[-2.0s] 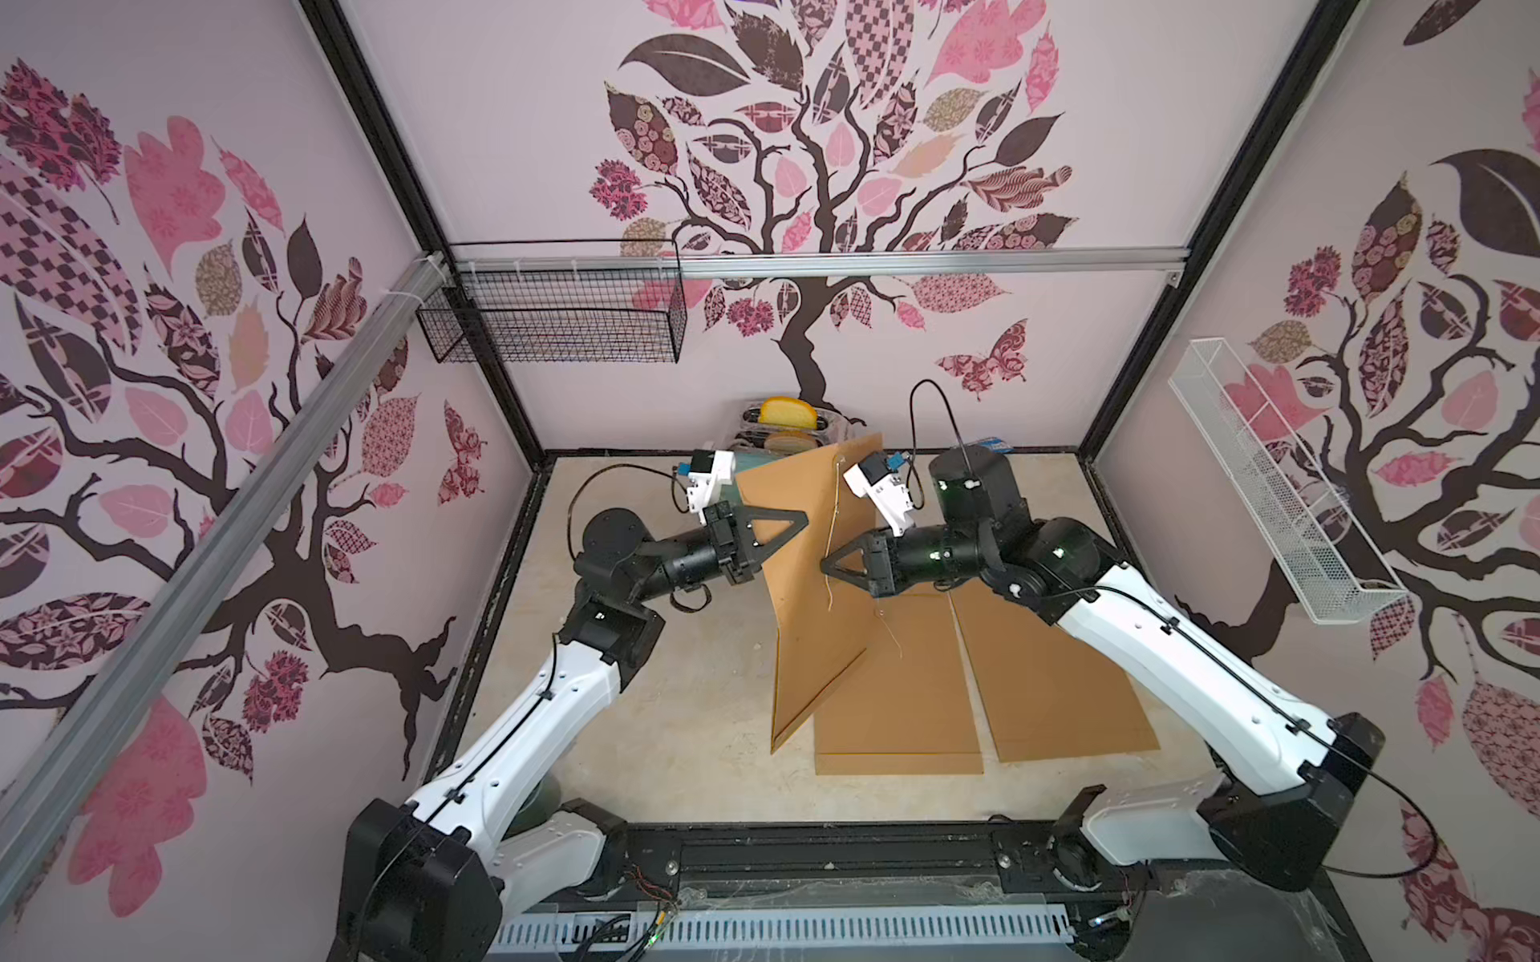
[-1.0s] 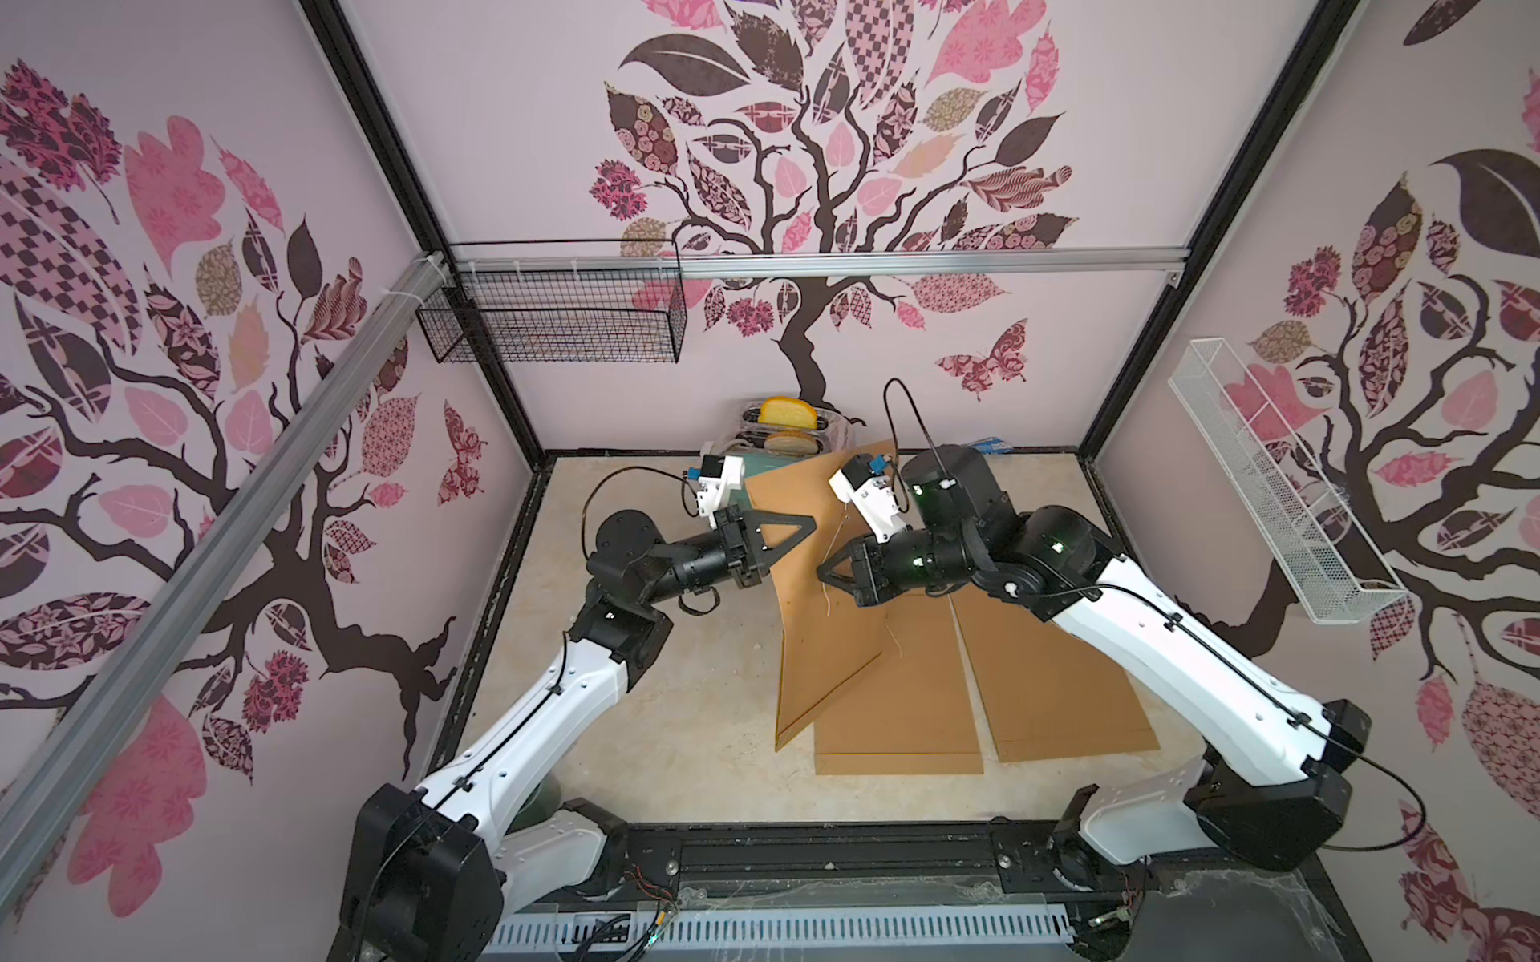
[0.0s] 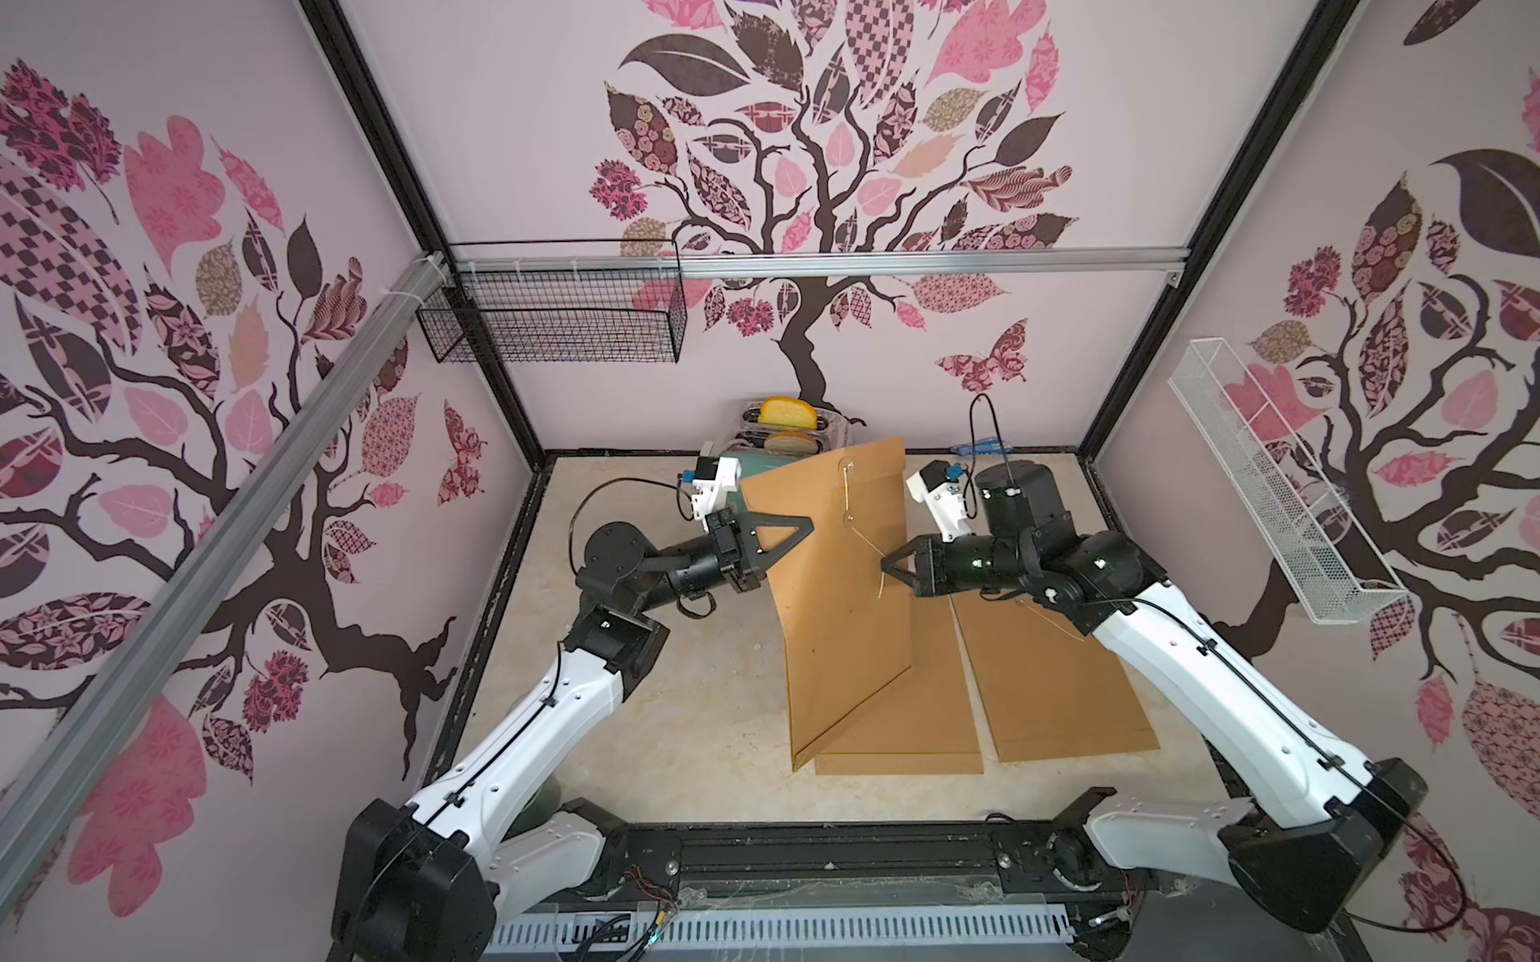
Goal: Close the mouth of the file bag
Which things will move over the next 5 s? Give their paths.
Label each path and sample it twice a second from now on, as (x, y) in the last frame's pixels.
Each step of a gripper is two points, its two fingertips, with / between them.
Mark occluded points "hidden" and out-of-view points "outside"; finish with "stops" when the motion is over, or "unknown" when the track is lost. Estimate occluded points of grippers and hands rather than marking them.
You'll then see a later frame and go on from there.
robot's right gripper: (882, 565)/(883, 565) (884, 502)/(885, 501) (889, 504)/(890, 503) (881, 481)/(881, 481) (855, 465)/(856, 465) (808, 516)/(808, 515) (804, 486)/(805, 486) (805, 534)/(806, 534) (809, 519)/(810, 519) (801, 561)/(801, 561) (839, 580)/(840, 580)

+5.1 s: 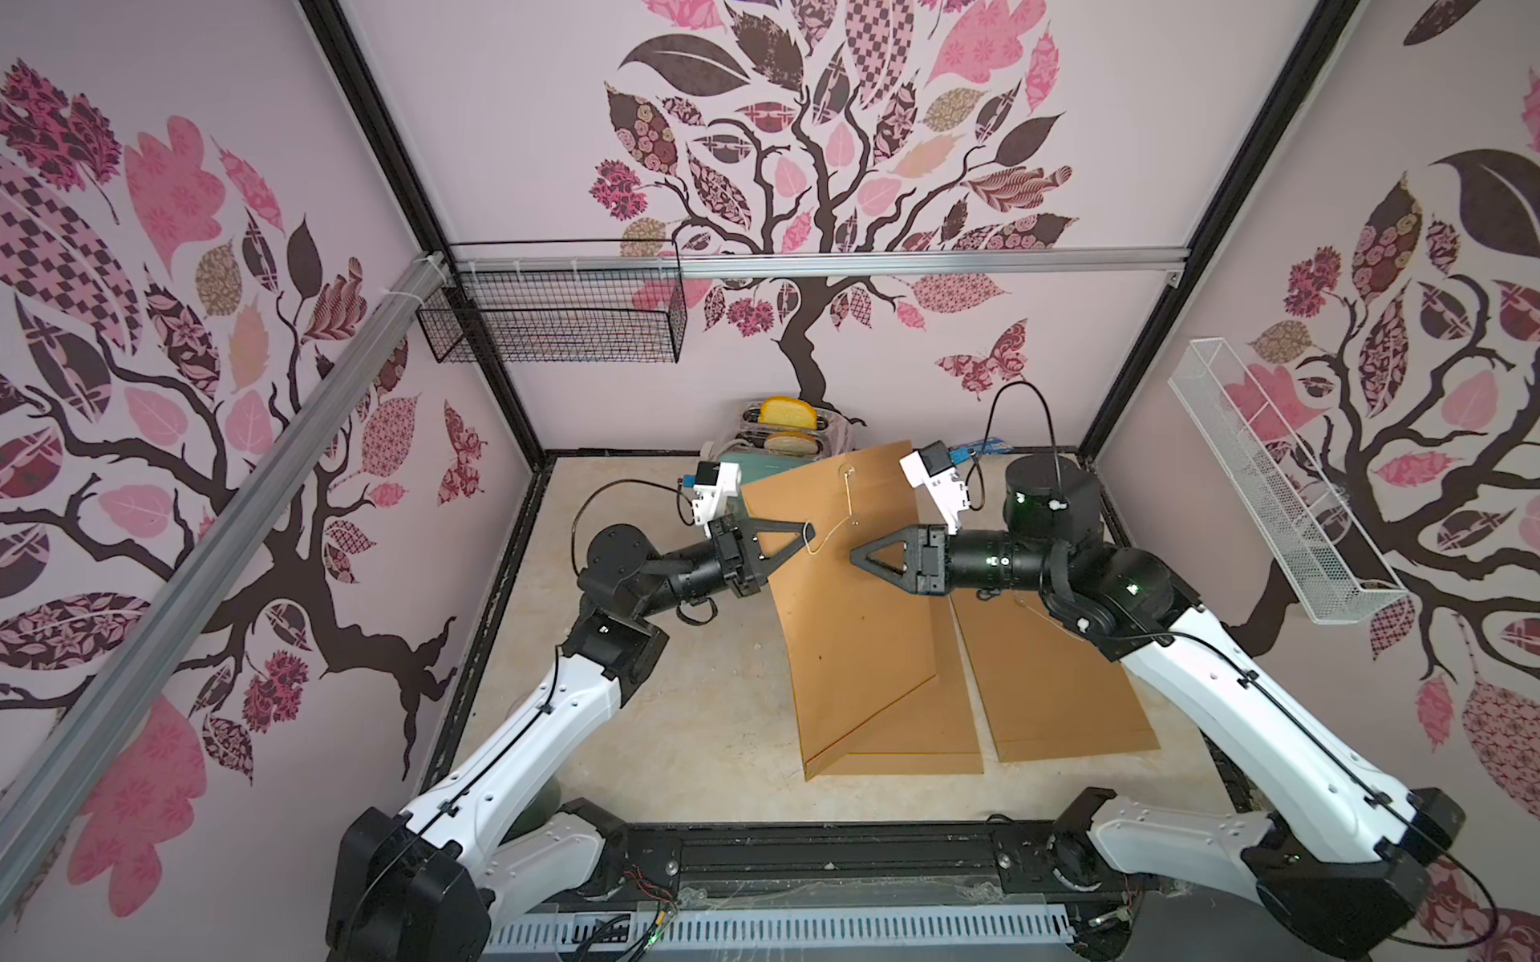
robot's right gripper: (850, 558)/(855, 557) (838, 558)/(854, 527) (809, 578)/(824, 535) (801, 568)/(813, 537) (799, 550)/(804, 540) (804, 548)/(805, 547) (829, 540)/(830, 539) (829, 591)/(830, 590) (832, 564)/(849, 550) (816, 572)/(831, 563) (824, 566)/(825, 566)

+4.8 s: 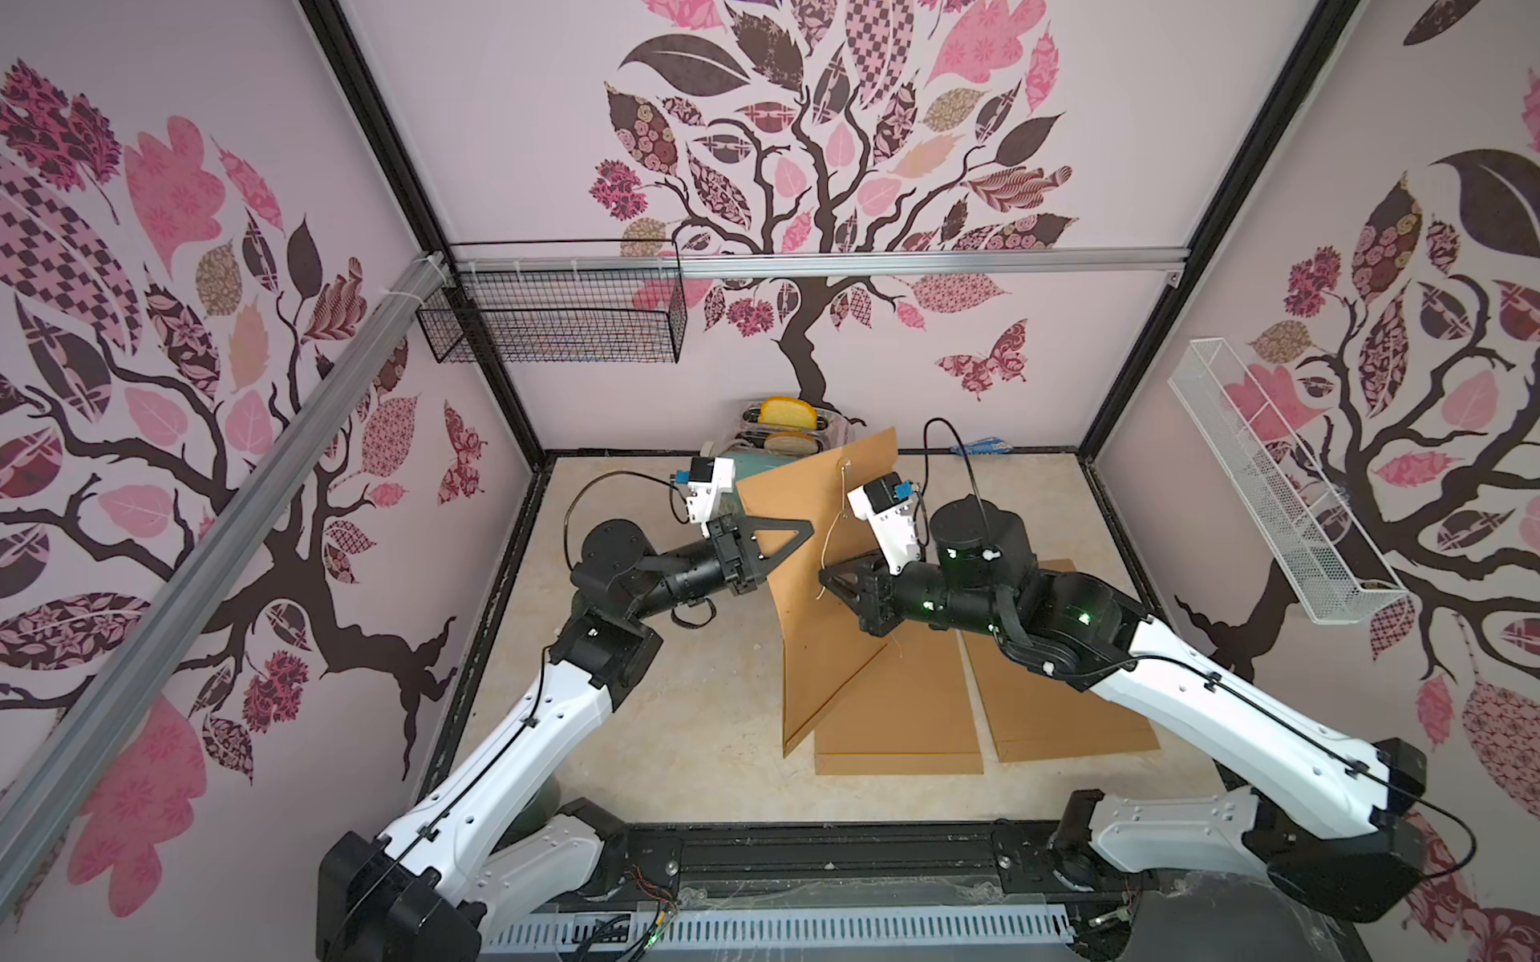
robot's right gripper: (821, 574)/(825, 571) (844, 570)/(845, 569) (849, 583)/(849, 583) (882, 541)/(883, 541) (886, 514)/(887, 513) (882, 482)/(883, 482) (878, 486)/(879, 485) (882, 481)/(883, 481) (870, 462)/(871, 462) (840, 471)/(841, 471) (859, 474)/(859, 474)

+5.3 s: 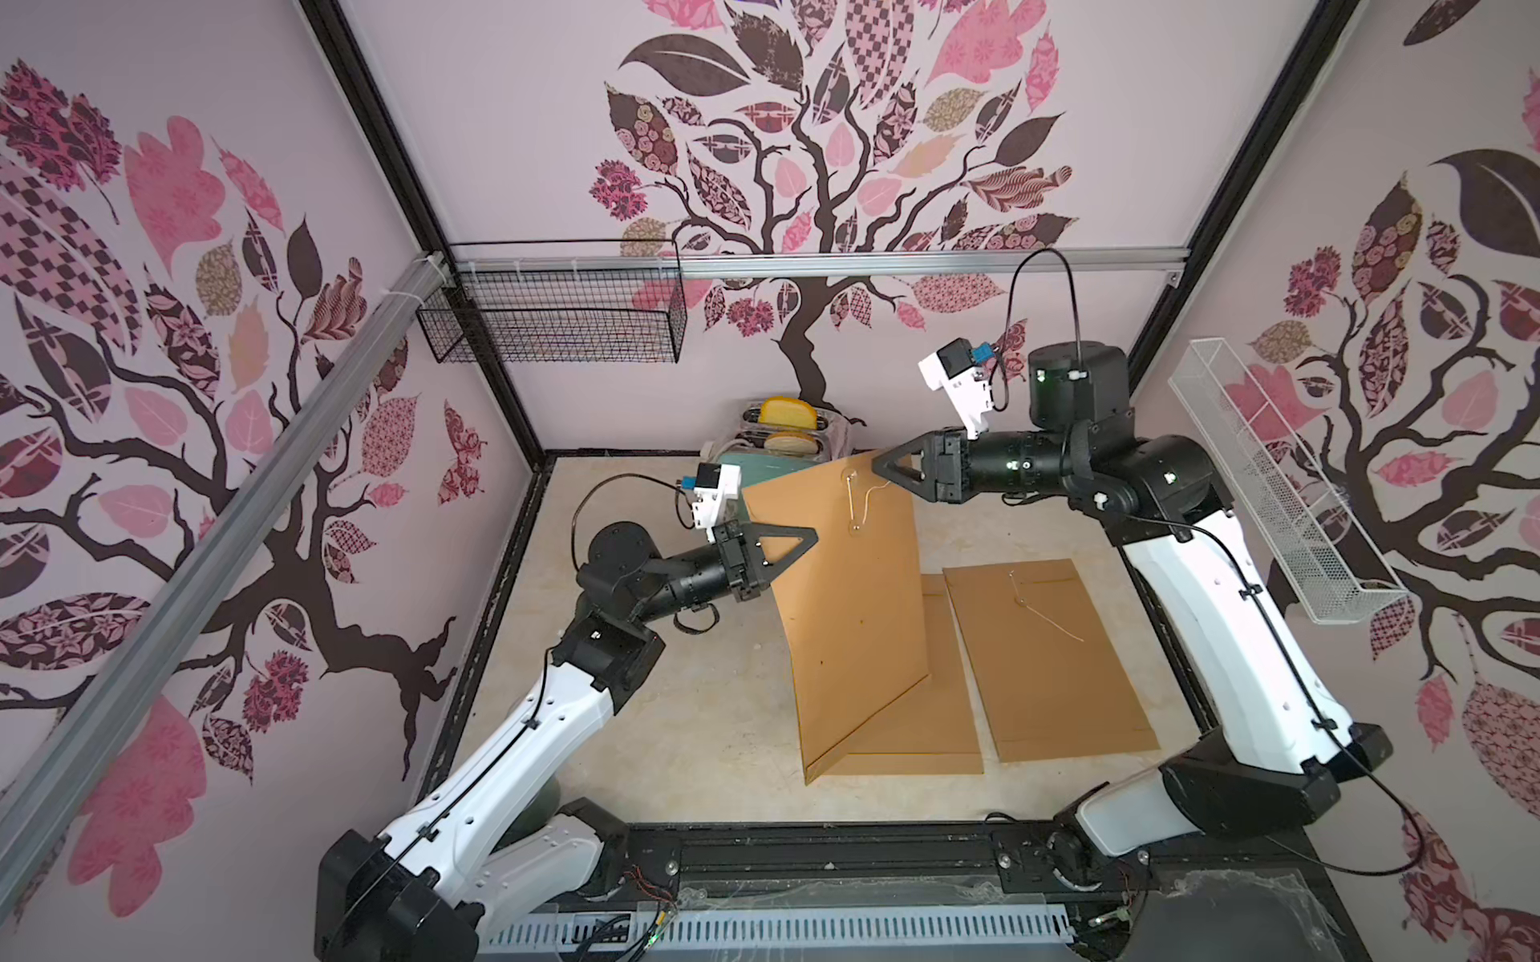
robot's right gripper: (874, 464)/(885, 461) (910, 477)/(926, 475) (896, 469)/(908, 469) (888, 471)/(899, 472) (885, 480)/(895, 481) (885, 478)/(891, 479) (887, 481)/(887, 481) (887, 466)/(888, 466) (844, 469)/(844, 469) (829, 452)/(830, 452) (791, 486)/(792, 485)

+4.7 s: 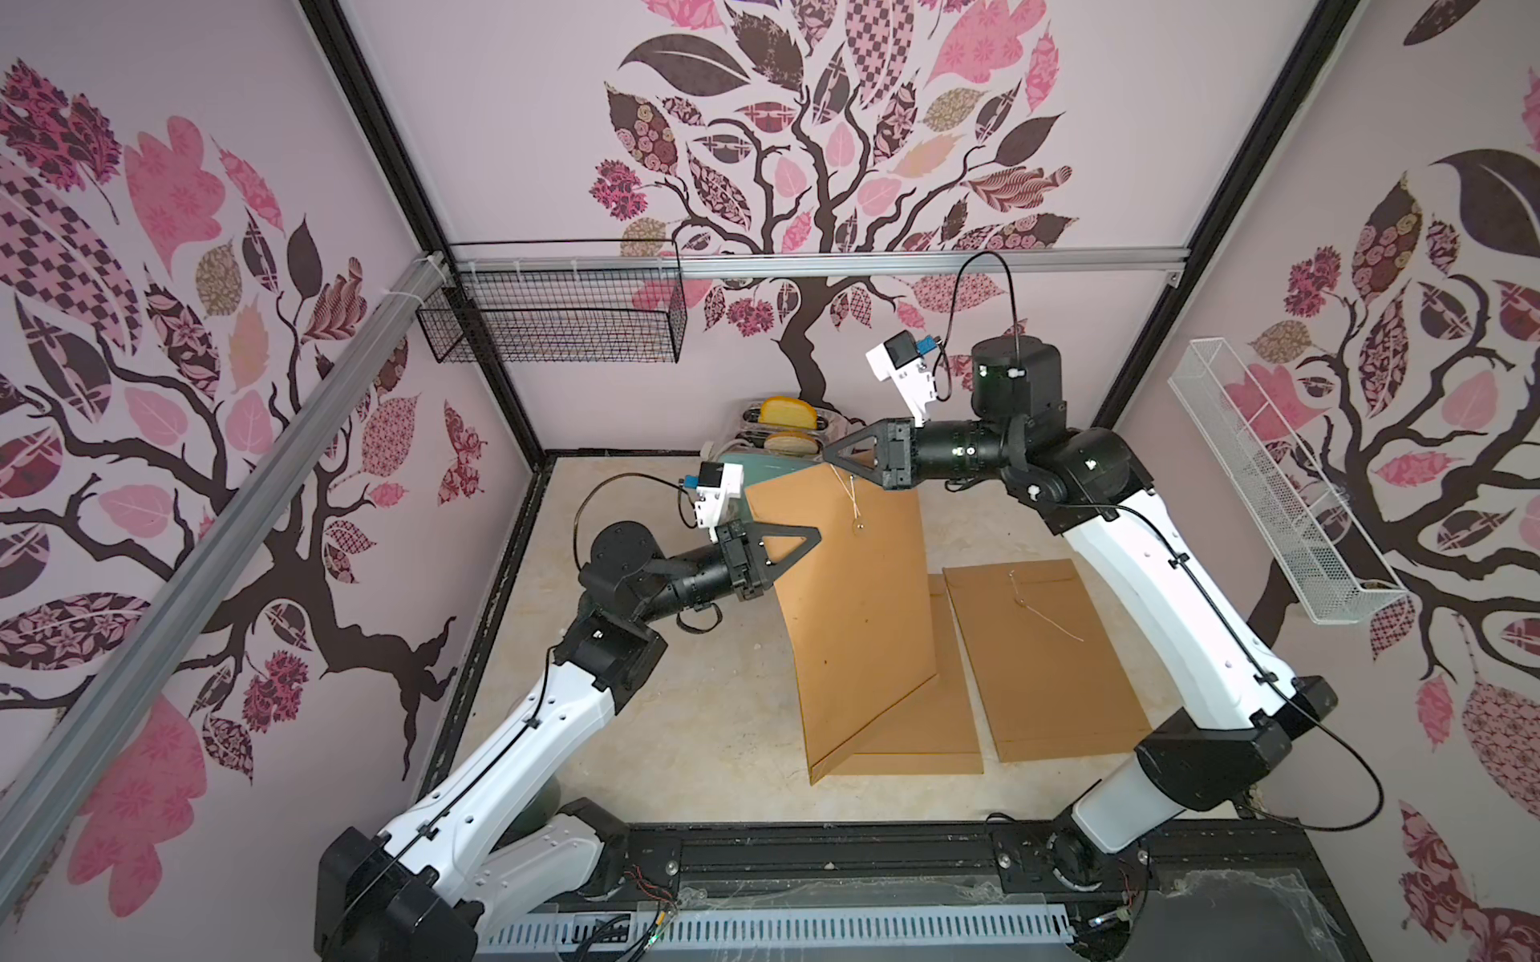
robot's right gripper: (823, 454)/(824, 454) (796, 499)/(797, 499) (844, 484)/(854, 468) (848, 513)/(850, 496) (832, 514)/(834, 491) (830, 516)/(833, 490) (830, 506)/(830, 501) (832, 521)/(833, 519) (829, 550)/(829, 549) (835, 574)/(835, 573) (870, 572)/(882, 538)

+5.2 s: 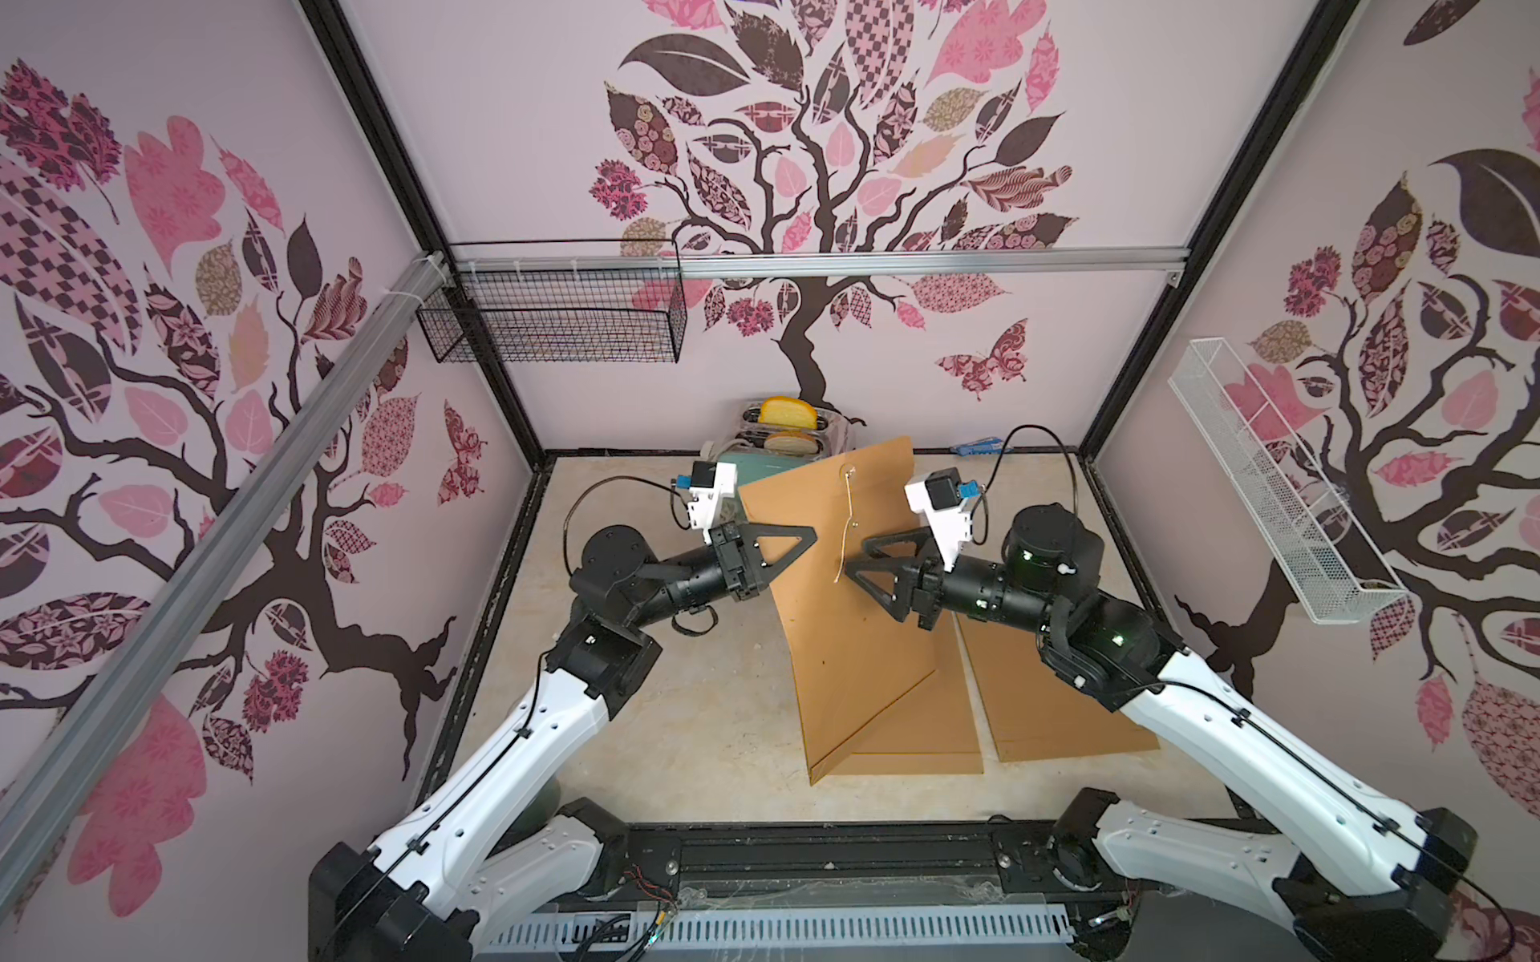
brown paper file bag with string: (852, 589) (842, 589) (830, 581) (827, 580) (826, 580) (822, 577) (820, 573) (821, 575) (816, 576) stops
robot's right gripper: (846, 567)/(863, 546) (838, 548)/(853, 542) (834, 549)/(835, 548) (836, 555)/(837, 555) (840, 567)/(840, 566) (831, 578)/(839, 575) (832, 570)/(837, 568) (835, 554)/(838, 552) (832, 577)/(832, 577) (827, 585)/(827, 584) (830, 591)/(831, 591)

